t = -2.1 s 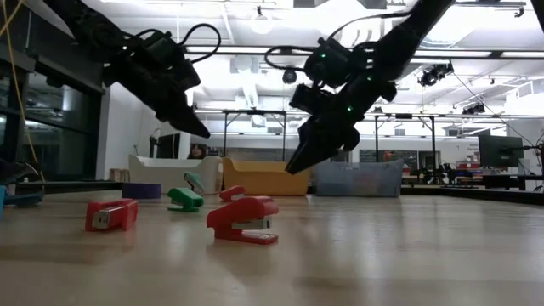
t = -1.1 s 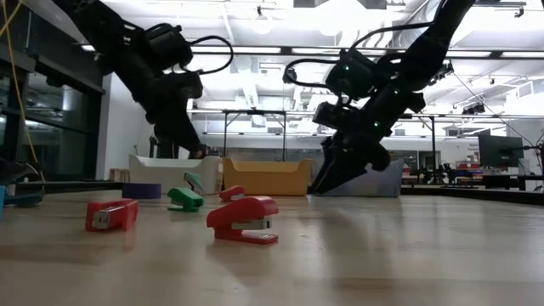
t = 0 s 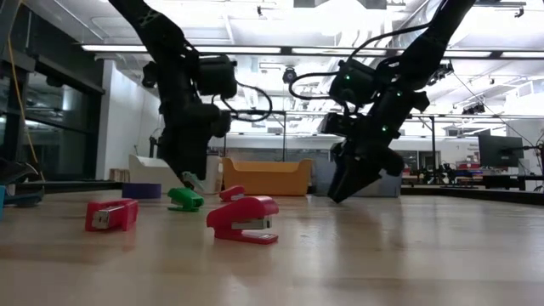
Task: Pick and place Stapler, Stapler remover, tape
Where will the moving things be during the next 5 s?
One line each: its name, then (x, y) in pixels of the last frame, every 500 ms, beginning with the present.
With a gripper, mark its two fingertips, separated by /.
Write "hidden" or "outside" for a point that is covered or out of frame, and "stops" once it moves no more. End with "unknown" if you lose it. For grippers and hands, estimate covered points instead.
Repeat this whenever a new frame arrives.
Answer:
mint green staple remover: (194, 183) (192, 183) (194, 182) (196, 179) (215, 163) (238, 144) (255, 131) (250, 144) (246, 156) hidden hidden
robot's left gripper: (187, 189)/(197, 181) (181, 193)/(189, 188) (183, 192)/(186, 190) (185, 191)/(187, 189) (237, 140)/(239, 139) (241, 132)/(240, 132) (250, 139)/(248, 141) (249, 152)/(247, 154) (249, 150)/(245, 155) (216, 131)/(210, 133) (187, 127)/(176, 125)

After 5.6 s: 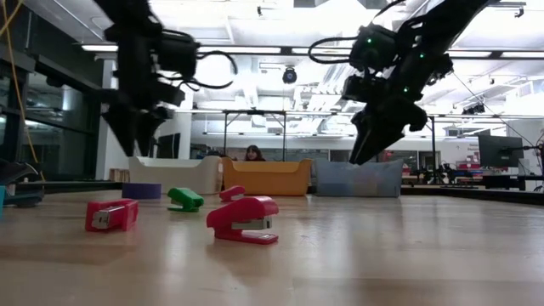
purple tape roll: (142, 190) (142, 190) (142, 190) (142, 190) (142, 189) (157, 179) (222, 130) (241, 95) (244, 86) (244, 82) (245, 78)
robot's left gripper: (140, 154)/(126, 154) (143, 165)/(129, 166) (139, 177)/(124, 179) (138, 179)/(124, 180) (133, 190)/(121, 192) (153, 184)/(151, 184) (225, 130)/(224, 131) (243, 94)/(242, 94) (244, 89)/(243, 89) (243, 88)/(242, 89) (245, 80)/(244, 80)
robot's right gripper: (357, 165)/(352, 164) (366, 157)/(360, 158) (368, 158)/(362, 159) (368, 158)/(362, 159) (368, 158)/(362, 159) (351, 149)/(346, 151) (288, 133)/(287, 132) (267, 100)/(269, 97) (264, 83)/(266, 80) (253, 89)/(255, 85) (248, 74)/(250, 70)

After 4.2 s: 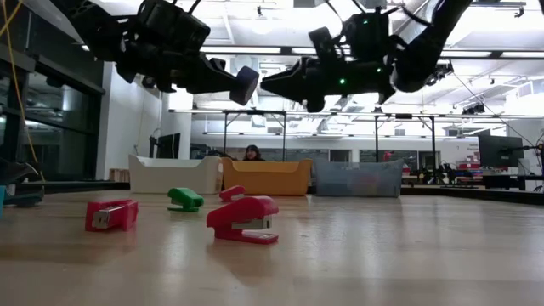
purple tape roll: (244, 85) (244, 81) (245, 76) (251, 85) (262, 103) (273, 120) (314, 146) (330, 152) (336, 157) (339, 161) (337, 162)
robot's left gripper: (244, 88)/(243, 88) (244, 88)/(242, 88) (245, 79)/(244, 79) (246, 78)/(243, 79) (248, 92)/(244, 96) (235, 102)/(234, 114) (210, 103)/(209, 118) (204, 113)/(200, 127) (197, 121)/(192, 135) stops
robot's right gripper: (260, 86)/(262, 82) (252, 84)/(254, 80) (247, 71)/(249, 68) (248, 69)/(248, 68) (250, 83)/(251, 83) (272, 115)/(273, 115) (322, 144)/(324, 143) (335, 151)/(336, 151) (344, 160)/(346, 160) (341, 167)/(344, 166) (337, 165)/(341, 165)

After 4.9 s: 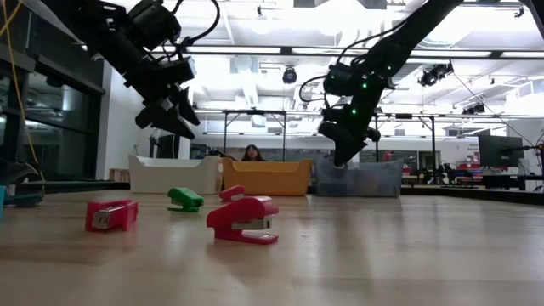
purple tape roll: (337, 162) (337, 162) (336, 169) (335, 175) stops
robot's left gripper: (196, 123)/(191, 136) (195, 125)/(189, 138) (194, 125)/(188, 138) (192, 126)/(186, 139) (189, 112)/(184, 125) (182, 116)/(177, 128) (158, 119)/(151, 129) (136, 122)/(128, 128) (138, 119)/(125, 116) (116, 114)/(96, 108) (57, 156)/(0, 154)
robot's right gripper: (337, 165)/(341, 165) (337, 166)/(341, 166) (333, 166)/(342, 166) (335, 166)/(344, 165) (334, 164)/(343, 163) (329, 148)/(338, 147) (334, 145)/(343, 143) (336, 123)/(343, 124) (330, 115)/(334, 117) (334, 103)/(335, 107) (346, 98)/(344, 103)

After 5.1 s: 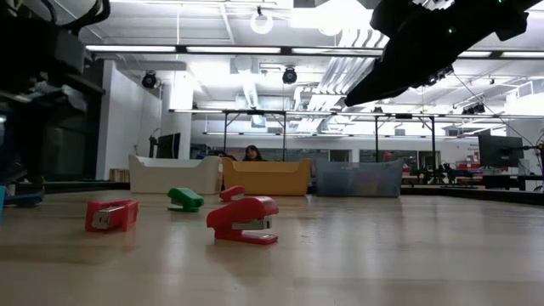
blue tape roll: (1, 202) (1, 202) (2, 202) (83, 187) (225, 113) (253, 84) (256, 74) (258, 70) (264, 80) (303, 112) (342, 144)
robot's left gripper: (37, 168)/outside (39, 170)/outside (18, 205)/outside (117, 177)/(114, 179) (232, 105)/(232, 107) (257, 82)/(258, 83) (261, 66)/(262, 67) (260, 71)/(261, 72) (260, 75)/(260, 78) (234, 83)/(238, 100) (213, 99)/(216, 116)
robot's right gripper: (347, 99)/(345, 104) (352, 106)/(349, 110) (354, 111)/(352, 114) (343, 117)/(341, 118) (303, 111)/(301, 109) (280, 94)/(281, 93) (264, 76)/(266, 76) (250, 73)/(251, 73) (252, 77)/(252, 78) (276, 119)/(277, 119) (334, 145)/(336, 144)

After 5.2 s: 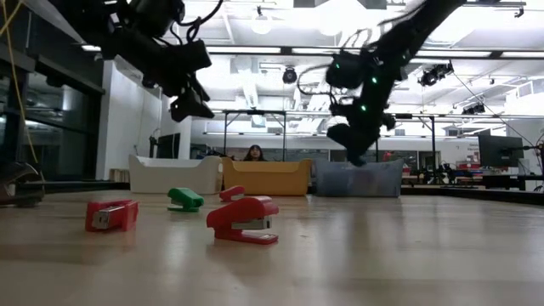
blue tape roll: (357, 157) (357, 173) (354, 177) stops
robot's left gripper: (206, 99)/(209, 115) (194, 98)/(197, 113) (187, 100)/(190, 115) (185, 104)/(187, 119) (184, 105)/(186, 120) (180, 108)/(181, 123) (187, 125)/(179, 135) (190, 130)/(180, 138) (194, 136)/(184, 142) (177, 145)/(165, 151) (139, 149)/(126, 150)
robot's right gripper: (351, 160)/(353, 159) (353, 171)/(358, 170) (347, 170)/(357, 168) (339, 164)/(349, 163) (338, 147)/(349, 145) (328, 136)/(338, 133) (322, 137)/(330, 135) (310, 139)/(314, 136) stops

